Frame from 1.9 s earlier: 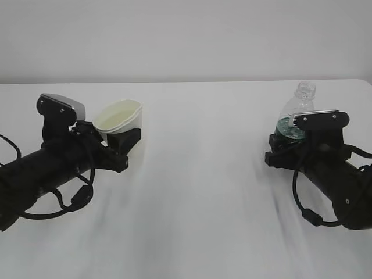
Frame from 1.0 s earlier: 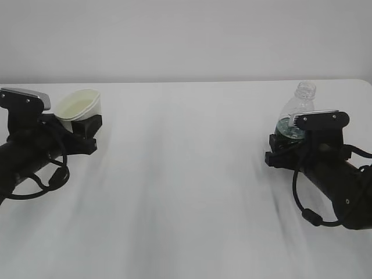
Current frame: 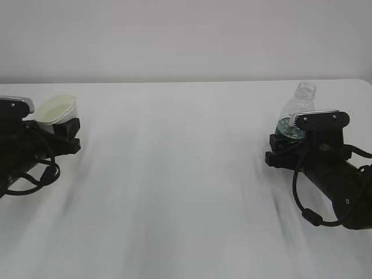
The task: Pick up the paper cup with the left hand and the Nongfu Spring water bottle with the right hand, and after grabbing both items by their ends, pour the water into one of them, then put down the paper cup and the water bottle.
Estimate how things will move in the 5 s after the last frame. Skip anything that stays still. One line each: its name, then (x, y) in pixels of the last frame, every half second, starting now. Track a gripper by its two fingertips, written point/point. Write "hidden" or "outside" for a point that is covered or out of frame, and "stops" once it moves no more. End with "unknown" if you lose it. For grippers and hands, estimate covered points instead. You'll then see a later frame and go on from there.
white paper cup: (62, 122) (63, 140) stops
robot's left gripper: (57, 122)/(77, 124) (59, 140)/(78, 141) (60, 137)/(80, 138) (61, 138)/(80, 139) (56, 140)/(85, 142) (49, 143)/(79, 145) (37, 159)/(68, 162) (41, 165)/(70, 169) (40, 162)/(69, 167) (23, 157)/(54, 162) (5, 134)/(39, 139)
robot's right gripper: (274, 141)/(303, 138) (274, 141)/(303, 138) (274, 141)/(303, 138) (274, 141)/(303, 138) (274, 141)/(303, 138) (274, 141)/(303, 138) (275, 140)/(304, 137) (274, 145)/(303, 141) (290, 157)/(321, 153) (293, 155)/(325, 150) (298, 148)/(331, 144)

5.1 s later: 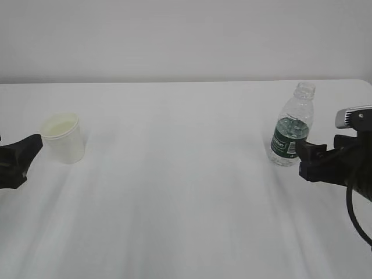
robot's left gripper: (3, 134)/(37, 139) outside/(22, 139) outside/(5, 139) outside outside outside stops
robot's right gripper: (299, 147)/(332, 142) (307, 150)/(342, 144) (317, 152)/(354, 146) (331, 152)/(369, 145) (354, 160)/outside outside outside outside outside outside outside

